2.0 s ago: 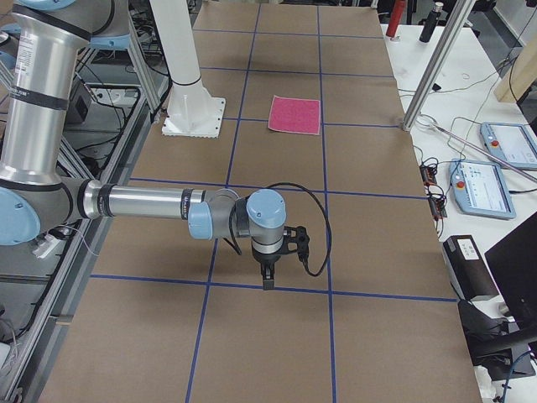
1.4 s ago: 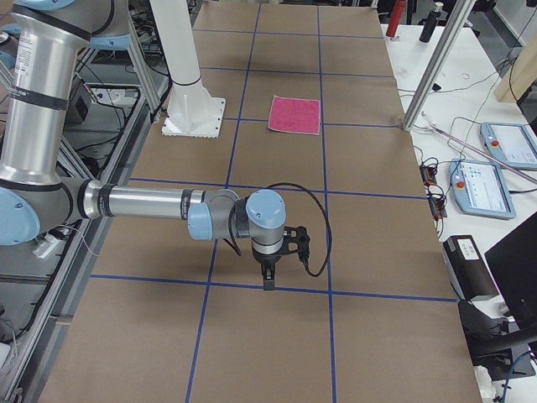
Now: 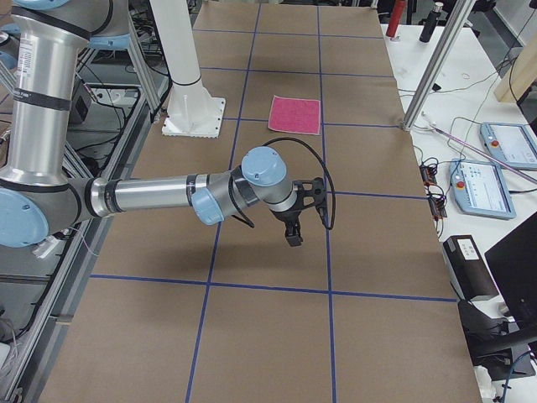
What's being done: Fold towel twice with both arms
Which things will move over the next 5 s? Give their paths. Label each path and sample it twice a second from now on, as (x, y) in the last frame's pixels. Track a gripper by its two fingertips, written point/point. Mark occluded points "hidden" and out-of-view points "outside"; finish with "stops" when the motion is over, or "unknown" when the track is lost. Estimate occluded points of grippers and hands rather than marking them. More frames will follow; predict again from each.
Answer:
robot's left gripper: (319, 2)/(315, 7) (311, 24)/(307, 27) (301, 46)/(300, 48) (290, 68)/(291, 70) (278, 82)/(281, 84) (272, 90)/(276, 92) (274, 96)/(278, 98) stops
robot's right gripper: (297, 212)/(300, 240) (296, 186)/(296, 214) (294, 164)/(290, 189) (288, 147)/(280, 169) (285, 131)/(275, 149) (280, 115)/(270, 129) stops

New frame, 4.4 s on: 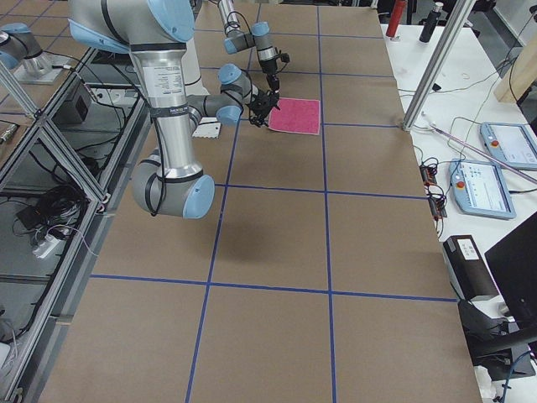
robot's right gripper: (279, 111)/(268, 126) (279, 111)/(268, 127) (279, 113)/(269, 127) (280, 120)/(271, 131) (280, 125)/(271, 135) (275, 124)/(267, 133) stops

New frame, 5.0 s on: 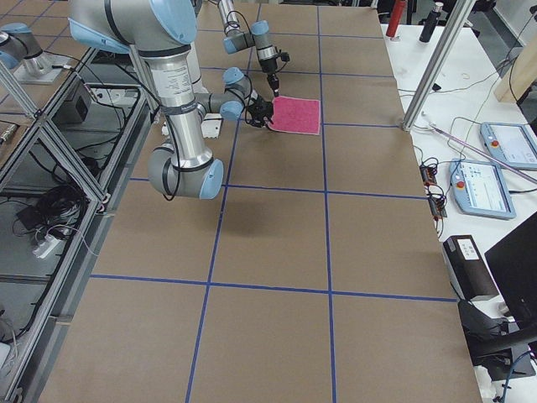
robot's left gripper: (277, 99)/(277, 99) (277, 99)/(277, 99) (277, 99)/(277, 99) (277, 99)/(277, 99) (275, 94)/(275, 94) (269, 88)/(269, 88) (273, 91)/(273, 91) (285, 97)/(285, 97) (291, 97)/(291, 97) stops
robot's right gripper: (272, 124)/(269, 128) (273, 125)/(269, 129) (272, 126)/(269, 129) (272, 126)/(272, 126) (271, 117)/(271, 117) (263, 109)/(263, 109) (275, 115)/(275, 115) (288, 120)/(288, 120) (291, 124)/(291, 124) stops

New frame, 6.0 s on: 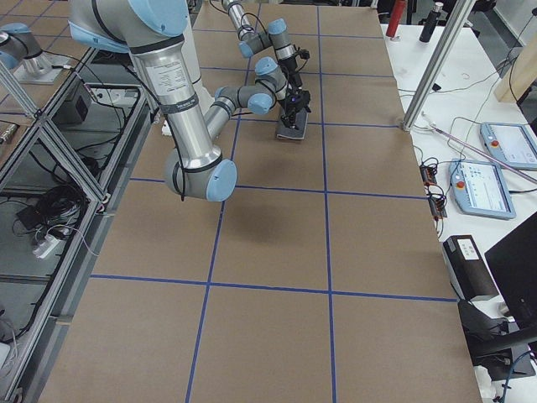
pink and grey towel: (292, 120) (291, 122) (291, 122) (291, 122) (291, 122) (291, 122) (291, 122) (291, 122) (291, 120) (291, 113) (294, 107)
robot's left gripper: (295, 94)/(300, 97) (290, 98)/(294, 101) (286, 101)/(291, 104) (284, 103)/(289, 106) (285, 104)/(288, 107) (285, 104)/(288, 106) (284, 103)/(287, 105) (285, 104)/(287, 106) (286, 104)/(286, 105) (288, 95)/(288, 95) (295, 87)/(295, 87)
robot's right gripper: (309, 114)/(298, 129) (317, 122)/(309, 138) (326, 136)/(323, 153) (334, 149)/(335, 167) (338, 156)/(339, 174) (341, 159)/(342, 178) (341, 159)/(343, 178) (340, 160)/(342, 179) (341, 159)/(343, 179) (342, 172)/(345, 192) (329, 214)/(336, 237)

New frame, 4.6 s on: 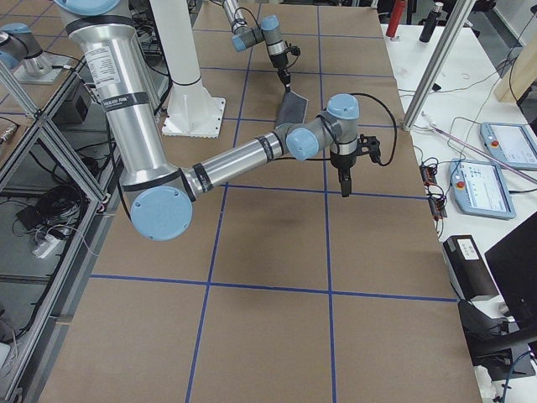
pink and grey towel: (291, 113) (295, 106) (296, 103) (297, 100) (296, 100) (294, 104) stops
robot's left gripper: (288, 93)/(289, 93) (296, 86)/(296, 86) (299, 77)/(299, 77) (300, 76)/(300, 76) (292, 90)/(292, 90) (286, 100)/(286, 100) (287, 105)/(287, 105) (287, 106)/(288, 106) (287, 105)/(289, 109) (287, 95)/(288, 102) (294, 62)/(291, 74)
robot's right gripper: (341, 177)/(345, 197) (325, 220)/(332, 244) (295, 256)/(302, 284) (288, 254)/(292, 283) (288, 254)/(292, 283) (288, 254)/(292, 283) (288, 253)/(292, 283) (289, 253)/(293, 282) (289, 253)/(293, 282) (286, 257)/(289, 286) (280, 262)/(282, 292)

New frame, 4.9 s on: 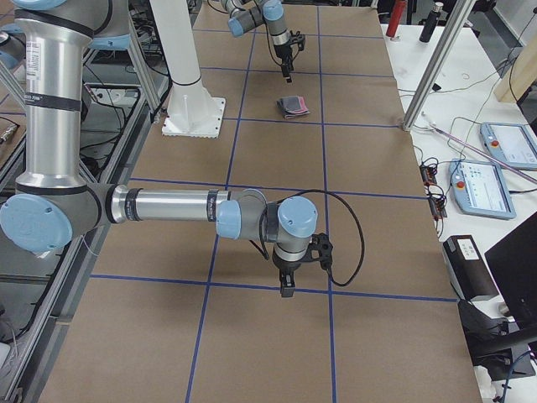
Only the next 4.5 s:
robot's left gripper: (292, 73)/(289, 84) (303, 37)/(296, 49) (309, 7)/(302, 17) (300, 1)/(294, 10) outside/(288, 5) stops

